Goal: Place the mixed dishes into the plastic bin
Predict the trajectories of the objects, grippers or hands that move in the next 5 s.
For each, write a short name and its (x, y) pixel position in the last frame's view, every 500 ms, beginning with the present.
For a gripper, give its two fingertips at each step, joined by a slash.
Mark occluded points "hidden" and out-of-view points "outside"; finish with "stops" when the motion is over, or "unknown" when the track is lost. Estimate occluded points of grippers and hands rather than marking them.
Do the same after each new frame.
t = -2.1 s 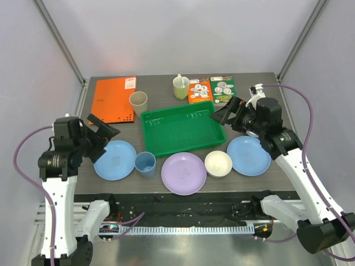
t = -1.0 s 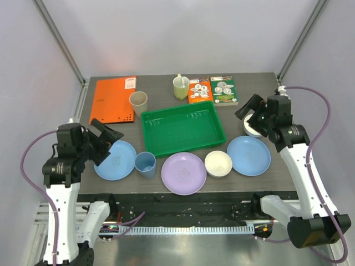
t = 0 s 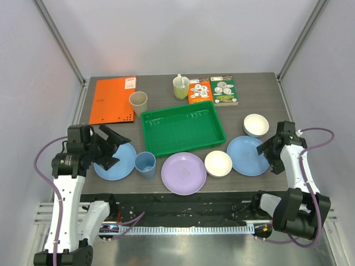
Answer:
light blue plate: (248, 156) (248, 156) (248, 156) (251, 155) (256, 156) (260, 140) (235, 121) (202, 120) (173, 125) (167, 131) (163, 134)
robot's left gripper: (119, 158)/(129, 140) (119, 160)/(129, 143) (117, 161)/(127, 143) (115, 161)/(126, 144) (114, 161)/(125, 143) (113, 160)/(124, 143) (111, 156)/(122, 139) (101, 142)/(115, 125) (101, 138)/(115, 121) (99, 134)/(114, 118) (96, 142)/(112, 126)
robot's right gripper: (260, 155)/(272, 170) (257, 163)/(267, 177) (260, 168)/(266, 177) (263, 173)/(263, 173) (273, 172)/(273, 172) (275, 155)/(275, 155) (254, 136)/(254, 136) (211, 122)/(212, 122) (193, 129)/(193, 129) (186, 137)/(186, 137) (175, 138)/(188, 142)

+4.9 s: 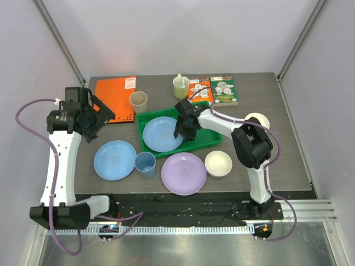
light blue plate: (115, 160) (115, 160) (115, 160) (115, 160) (118, 157) (120, 155) (120, 155) (120, 155) (116, 154) (101, 140) (118, 134)
robot's left gripper: (98, 135)/(113, 118) (91, 163)/(106, 147) (92, 176)/(105, 160) (96, 177)/(107, 163) (102, 176)/(108, 169) (103, 170)/(103, 170) (102, 177)/(107, 169) (105, 175)/(108, 170) (105, 172)/(105, 172) (89, 154)/(89, 153) (105, 142)/(105, 141)
robot's right gripper: (176, 137)/(185, 140) (180, 132)/(194, 137) (203, 117)/(214, 125) (213, 118)/(223, 126) (221, 119)/(230, 128) (223, 120)/(233, 129) (224, 121)/(233, 130) (227, 123)/(236, 132) (229, 124)/(237, 133) (226, 126)/(234, 135) (225, 126)/(232, 135)

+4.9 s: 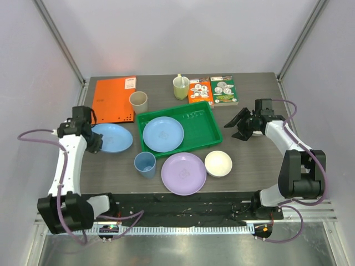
light blue plate: (110, 138) (138, 121) (159, 127) (165, 130) stops
purple plate: (184, 173) (184, 173) (184, 173) (184, 173) (184, 173) (184, 173) (184, 173) (184, 173) (178, 173) (177, 174) (174, 162)
robot's left gripper: (99, 149)/(99, 149) (124, 132)/(124, 132) (143, 133)/(143, 133) (149, 135)/(149, 135) (144, 138)/(153, 132) (137, 131)/(151, 122) (121, 138)/(136, 126) (116, 142)/(130, 129) (115, 145)/(129, 132) (111, 146)/(124, 133) (111, 148)/(124, 134)
robot's right gripper: (225, 127)/(233, 135) (224, 125)/(230, 134) (223, 125)/(229, 134) (223, 125)/(229, 134) (222, 124)/(229, 133) (193, 109)/(204, 115) (181, 152)/(194, 151) (191, 159)/(203, 156) (195, 161)/(198, 160) (194, 162)/(194, 162) (199, 157)/(199, 157)

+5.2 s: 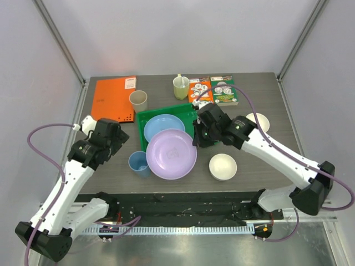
purple plate: (171, 154) (167, 134) (162, 130) (159, 133) stops
white bowl: (223, 167) (223, 167) (223, 167) (223, 167) (223, 167) (223, 167) (222, 166) (220, 165) (220, 165) (213, 154) (193, 127)
robot's left gripper: (111, 150)/(124, 136) (116, 152)/(128, 138) (117, 152)/(130, 139) (116, 152)/(130, 139) (116, 152)/(131, 140) (110, 154)/(125, 142) (111, 156)/(126, 144) (111, 156)/(127, 145) (112, 157)/(127, 146) (107, 161)/(122, 149) (106, 162)/(122, 150)
robot's right gripper: (195, 143)/(195, 143) (193, 118)/(193, 118) (179, 127)/(179, 127) (177, 134)/(187, 134) (184, 126)/(200, 126) (216, 150)/(233, 154) (224, 162)/(240, 166) (221, 153)/(237, 157) (224, 161)/(235, 164) (228, 166)/(228, 166) (201, 128)/(201, 128)

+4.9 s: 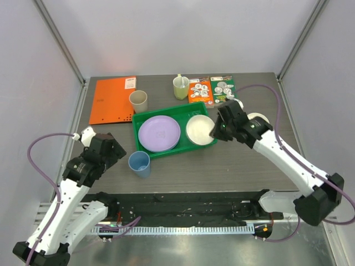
white bowl: (201, 130) (164, 120) (159, 126) (158, 128) stops
white bowl: (257, 124) (257, 124) (257, 124) (257, 124) (257, 124) (257, 124) (257, 124) (256, 124) (248, 123) (190, 114) (163, 111)
robot's right gripper: (212, 135)/(212, 135) (176, 123)/(177, 123) (171, 129)/(172, 129) (167, 130)/(172, 130) (172, 123)/(185, 125) (239, 121)/(251, 131) (256, 122)/(265, 135) (251, 132)/(258, 143) (254, 136)/(254, 137) (193, 118)/(194, 118) (171, 124)/(172, 124)

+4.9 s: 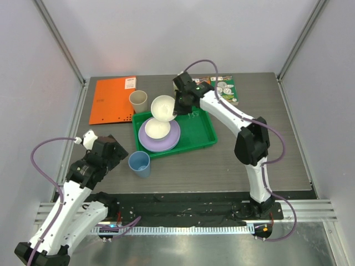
white bowl: (164, 108) (156, 123) (156, 123) (155, 125) stops
robot's right gripper: (175, 114)/(175, 115) (168, 127)/(169, 127) (168, 127)/(170, 127) (163, 127)/(172, 128) (166, 124)/(168, 124) (167, 125)/(167, 125) (167, 127)/(167, 127) (163, 122)/(171, 123) (149, 149)/(159, 147) (143, 157)/(153, 154) (147, 159)/(150, 158)

